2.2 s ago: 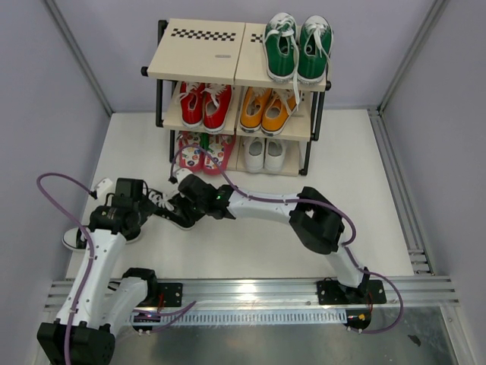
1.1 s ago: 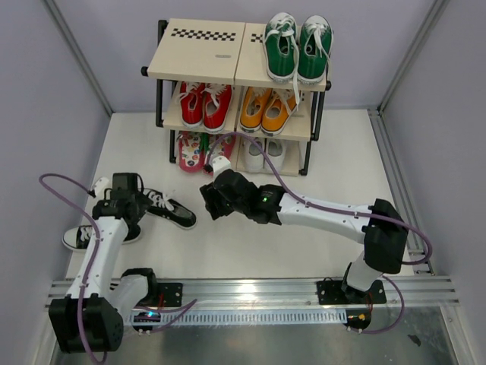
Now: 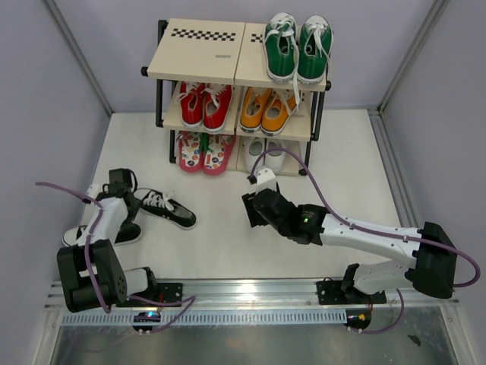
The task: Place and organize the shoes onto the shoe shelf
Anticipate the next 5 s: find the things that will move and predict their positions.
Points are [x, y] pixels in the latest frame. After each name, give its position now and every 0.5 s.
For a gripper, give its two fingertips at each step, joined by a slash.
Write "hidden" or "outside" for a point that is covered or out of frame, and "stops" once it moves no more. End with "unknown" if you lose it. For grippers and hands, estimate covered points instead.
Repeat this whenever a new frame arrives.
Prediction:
black sneaker with white laces: [102, 236] [102, 236] [102, 236] [102, 236] [102, 236] [102, 236] [115, 231] stops
robot's left gripper: [127, 222]/[133, 211] [134, 220]/[134, 220] [140, 222]/[146, 216] [116, 225]/[126, 207] [123, 224]/[132, 209] [127, 224]/[127, 223] [143, 224]/[143, 224] [159, 230]/[159, 230] [133, 225]/[144, 212] [131, 232]/[140, 218] [136, 233]/[143, 223]

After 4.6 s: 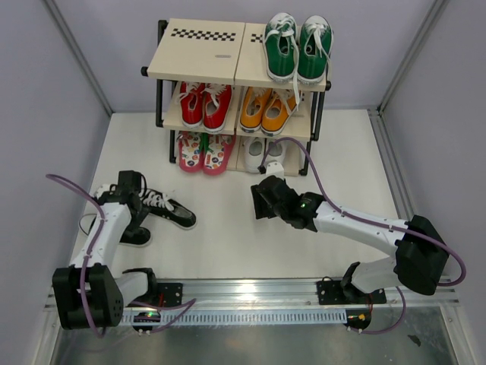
black sneaker with white laces: [165, 208] [165, 208] [165, 208] [165, 208] [165, 208] [165, 208] [165, 208] [165, 208] [166, 206] [167, 203] [152, 169]
black sneaker with white laces: [115, 230] [115, 230] [124, 230] [138, 236] [144, 237] stops
robot's left gripper: [132, 232]/[141, 219] [137, 233]/[142, 226] [146, 230]/[146, 230] [164, 243]/[164, 243] [162, 242]/[171, 232] [167, 208]/[180, 201] [190, 208]/[204, 206] [187, 214]/[201, 213] [190, 222]/[201, 223] [194, 222]/[194, 222] [186, 188]/[186, 188]
robot's right gripper: [256, 207]/[272, 203] [257, 208]/[274, 203] [258, 207]/[274, 203] [257, 206]/[273, 202] [257, 207]/[273, 203] [256, 208]/[272, 204] [260, 208]/[276, 204] [264, 205]/[281, 201] [265, 204]/[281, 201] stops

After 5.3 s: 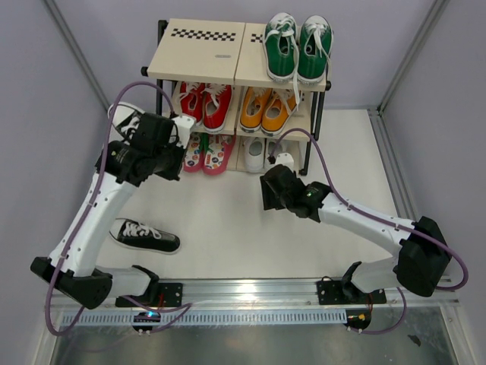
black sneaker with white laces: [142, 137] [162, 80] [206, 63] [213, 38] [214, 30] [207, 40] stops
robot's left gripper: [179, 171]/[179, 171] [193, 130]/[193, 130] [208, 124]/[208, 124] [214, 87]/[214, 87] [215, 81]/[215, 81] [210, 50]/[219, 74] [208, 37]/[224, 70] [179, 33]/[215, 39] [188, 44]/[220, 40] [201, 58]/[233, 58] [202, 60]/[231, 61]
robot's right gripper: [266, 199]/[283, 196] [263, 195]/[280, 192] [263, 194]/[280, 191] [263, 194]/[280, 191] [264, 195]/[282, 192] [264, 195]/[281, 192] [265, 198]/[282, 195] [264, 199]/[281, 197] [266, 206]/[283, 203] [267, 206]/[284, 204] [271, 207]/[288, 205]

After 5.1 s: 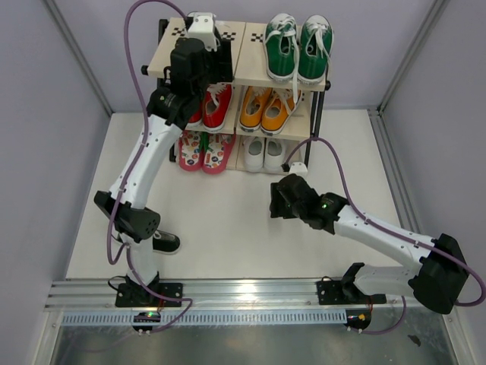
black sneaker with white laces: [207, 43] [220, 41] stops
robot's left gripper: [204, 60]/[230, 61] [215, 57]/[239, 65] [208, 61]/[230, 69] [208, 61]/[231, 67] [207, 58]/[230, 63] [201, 58]/[231, 67] [146, 104]/[181, 107] [155, 211]/[181, 212] [164, 232]/[187, 228] [169, 232]/[190, 225] [169, 236]/[188, 228]
robot's right gripper: [271, 208]/[288, 206] [272, 209]/[289, 208] [274, 211]/[291, 210] [276, 211]/[293, 210] [276, 211]/[293, 210] [276, 211]/[293, 210] [273, 212]/[289, 211] [271, 215]/[287, 214] [274, 222]/[290, 222] stops

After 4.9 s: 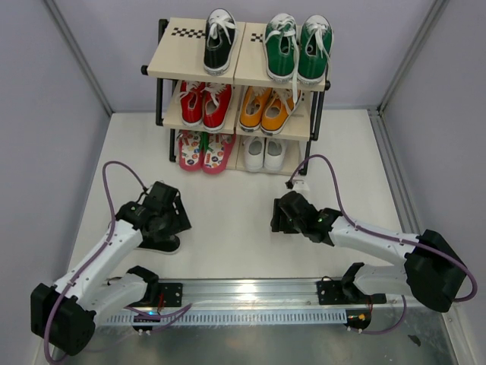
black sneaker with white laces: [144, 236] [144, 236] [145, 236] [149, 228] [164, 201] [167, 205] [168, 205] [168, 198] [155, 155] [143, 111] [147, 75]
robot's left gripper: [170, 235]/[188, 227] [174, 240]/[191, 235] [175, 242]/[191, 240] [181, 239]/[181, 239] [195, 205]/[196, 205] [192, 209]/[203, 208] [193, 211]/[204, 211] [198, 215]/[202, 215] [196, 204]/[196, 204] [175, 158]/[175, 158] [185, 110]/[185, 110]
robot's right gripper: [272, 223]/[288, 224] [271, 223]/[287, 224] [273, 223]/[289, 224] [274, 223]/[290, 223] [278, 223]/[294, 223] [282, 224]/[299, 224] [281, 223]/[298, 224] [281, 223]/[297, 223] [280, 222]/[297, 222] [270, 212]/[287, 210] [265, 203]/[282, 201]

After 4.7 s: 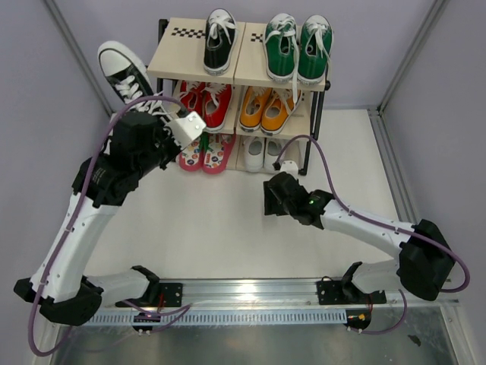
black sneaker with white laces: [137, 94] [153, 62] [168, 31] [159, 35] [148, 40] [145, 50] stops
robot's left gripper: [174, 140]/[174, 140] [182, 93]/[182, 93] [183, 78]/[183, 78] [185, 76]/[186, 78] [181, 56]/[188, 70] [182, 52]/[185, 57] [188, 57]/[188, 57] [186, 57]/[188, 61] [177, 42]/[201, 71] [175, 36]/[205, 60] [182, 34]/[212, 56]

